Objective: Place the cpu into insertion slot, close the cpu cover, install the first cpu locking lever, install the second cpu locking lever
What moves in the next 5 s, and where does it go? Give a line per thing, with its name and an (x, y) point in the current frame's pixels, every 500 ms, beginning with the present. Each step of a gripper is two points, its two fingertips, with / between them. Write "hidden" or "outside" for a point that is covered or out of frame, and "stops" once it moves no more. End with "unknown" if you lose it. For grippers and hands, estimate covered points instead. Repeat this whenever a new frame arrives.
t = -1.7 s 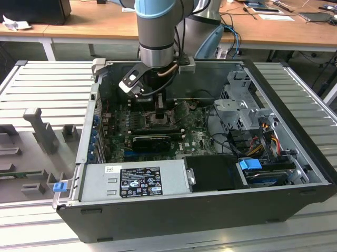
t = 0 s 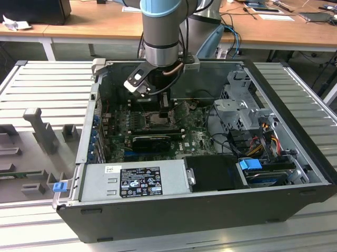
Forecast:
gripper: (164, 117)/(164, 117) (164, 111)/(164, 111) (166, 109)/(166, 109) (168, 109)/(168, 109) (171, 109)/(171, 109) (173, 109)/(173, 109) (175, 109)/(175, 109) (176, 109)/(176, 109) (177, 108)/(177, 107) (180, 107)/(179, 107) (182, 107)/(182, 107)

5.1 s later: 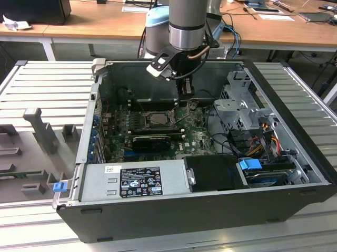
gripper: (182, 107)/(182, 107) (185, 106)/(185, 106) (187, 105)/(186, 105) (189, 104)/(189, 104) (193, 104)/(193, 104) (193, 105)/(193, 104) (194, 105)/(194, 105) (196, 106)/(196, 106) (192, 109)/(192, 109) (189, 109)/(189, 109) (188, 109)/(188, 109)

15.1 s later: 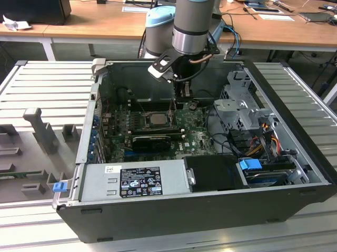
metal CPU socket cover: (172, 111) (172, 111) (172, 111) (167, 114) (159, 119) stops
gripper: (179, 109)/(179, 109) (178, 109)/(178, 109) (178, 109)/(178, 109) (177, 109)/(177, 109) (175, 110)/(175, 110) (169, 113)/(169, 113) (164, 114)/(164, 114) (160, 114)/(160, 114) (157, 114)/(157, 114) stops

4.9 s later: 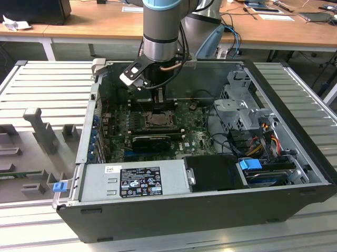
gripper: (156, 114)/(156, 114) (156, 114)/(156, 114) (155, 114)/(155, 114) (155, 112)/(155, 112) (155, 110)/(155, 110) (155, 110)/(155, 109) (155, 109)/(155, 108) stops

